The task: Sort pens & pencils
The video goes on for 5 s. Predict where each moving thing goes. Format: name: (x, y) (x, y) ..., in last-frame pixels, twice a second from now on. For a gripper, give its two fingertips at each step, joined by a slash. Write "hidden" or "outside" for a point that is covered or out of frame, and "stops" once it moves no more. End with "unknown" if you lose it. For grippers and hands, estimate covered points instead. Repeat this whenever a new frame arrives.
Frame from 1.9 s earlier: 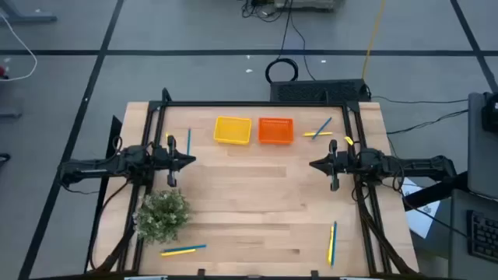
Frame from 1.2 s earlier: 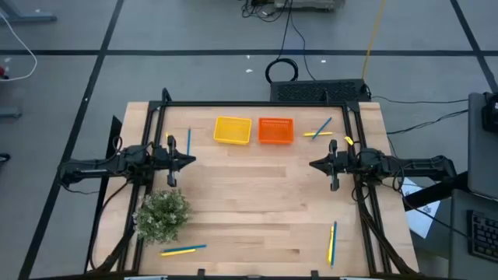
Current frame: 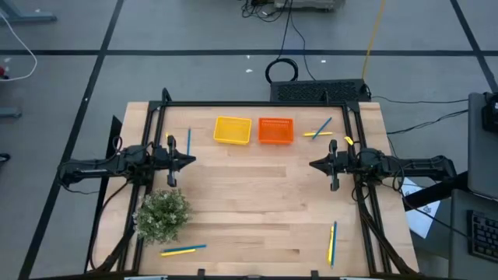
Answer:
robot's left gripper: (196, 158)/(196, 160) (196, 158)/(196, 160) (196, 158)/(196, 160) (193, 151)/(193, 152) (197, 128)/(198, 129) (182, 135)/(187, 139) (170, 142)/(179, 144) (166, 141)/(172, 142) (170, 141)/(172, 141) stops

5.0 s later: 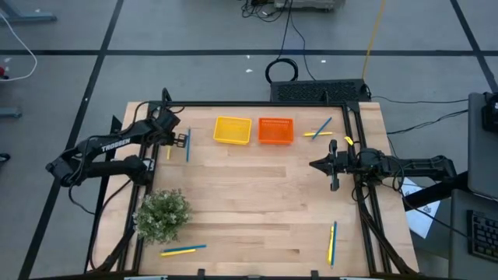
yellow pen: (169, 145) (166, 145) (167, 145) (167, 145) (167, 145) (166, 146) (166, 146) (166, 146) (167, 146) (169, 147) (190, 127)
robot's left gripper: (172, 139)/(172, 139) (175, 134)/(175, 134) (170, 136)/(176, 137) (172, 137)/(179, 139) (172, 139)/(176, 141) (173, 140)/(173, 140) (176, 137)/(176, 137) (167, 136)/(173, 137) (168, 139)/(175, 141) (172, 141)/(174, 142) (184, 117)/(186, 118)

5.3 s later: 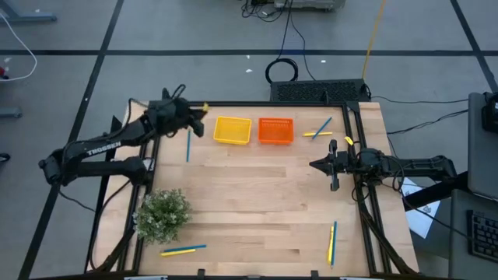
yellow pen: (205, 111) (215, 152) (215, 151) (222, 142) (228, 137) (234, 132) stops
robot's left gripper: (208, 112)/(209, 113) (217, 150)/(217, 151) (218, 145)/(218, 147) (240, 130)/(240, 132) (243, 134)/(243, 135) (241, 126)/(241, 133) (238, 116)/(241, 126) (213, 132)/(215, 140) (203, 138)/(204, 145) stops

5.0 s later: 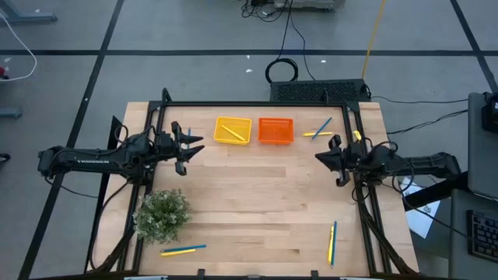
blue pen: (321, 128) (321, 128) (321, 128) (321, 128) hidden hidden (335, 135) stops
robot's right gripper: (314, 157)/(314, 157) (294, 138)/(295, 137) (303, 146)/(307, 140) (308, 139)/(310, 134) (307, 140)/(309, 135) (304, 128)/(306, 124) (325, 125)/(330, 120) (326, 125)/(329, 121) (325, 125)/(329, 121) (326, 129)/(328, 125) (327, 134)/(330, 130)

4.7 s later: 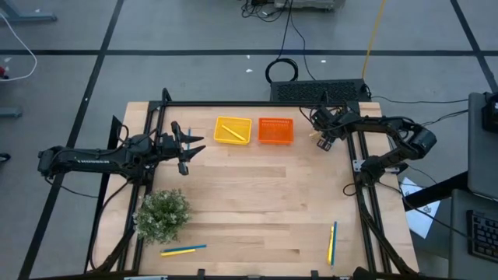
yellow pen: (322, 131) (321, 131) (321, 131) (321, 131) (325, 133) (326, 133) (322, 131) (297, 124) (288, 146) (272, 148) (260, 153)
robot's left gripper: (204, 138)/(206, 146) (204, 137)/(206, 145) (204, 137)/(206, 145) (204, 137)/(206, 145) (204, 137)/(206, 145) (204, 137)/(206, 145) (204, 137)/(206, 145) (203, 136)/(205, 144) (210, 141)/(211, 149) (224, 143)/(225, 151) (256, 160)/(255, 173)
robot's right gripper: (328, 133)/(331, 129) (322, 134)/(326, 130) (324, 122)/(329, 122) (324, 122)/(330, 123) (324, 126)/(329, 128) (325, 126)/(328, 127) (324, 124)/(325, 124) (287, 129)/(287, 128) (288, 144)/(289, 143) (280, 144)/(280, 143) (255, 151)/(255, 149)

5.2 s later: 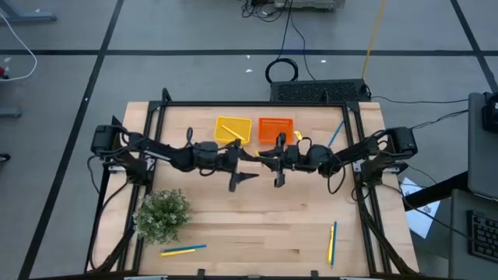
yellow pen: (258, 157) (257, 158) (257, 159) (257, 159) (230, 145) (206, 140) (205, 136) (224, 135) (228, 132) (230, 132) (232, 131)
robot's left gripper: (260, 161)/(259, 175) (266, 161)/(266, 175) (266, 164)/(266, 171) (264, 164)/(264, 166) (239, 146)/(240, 148) (210, 141)/(210, 143) (219, 141)/(220, 142) (231, 127)/(232, 128) (226, 128)/(227, 131) (225, 123)/(227, 130) (222, 130)/(224, 138)
robot's right gripper: (255, 155)/(256, 153) (256, 157)/(256, 155) (255, 159)/(255, 157) (254, 159)/(254, 157) (265, 159)/(267, 146) (277, 159)/(279, 147) stops

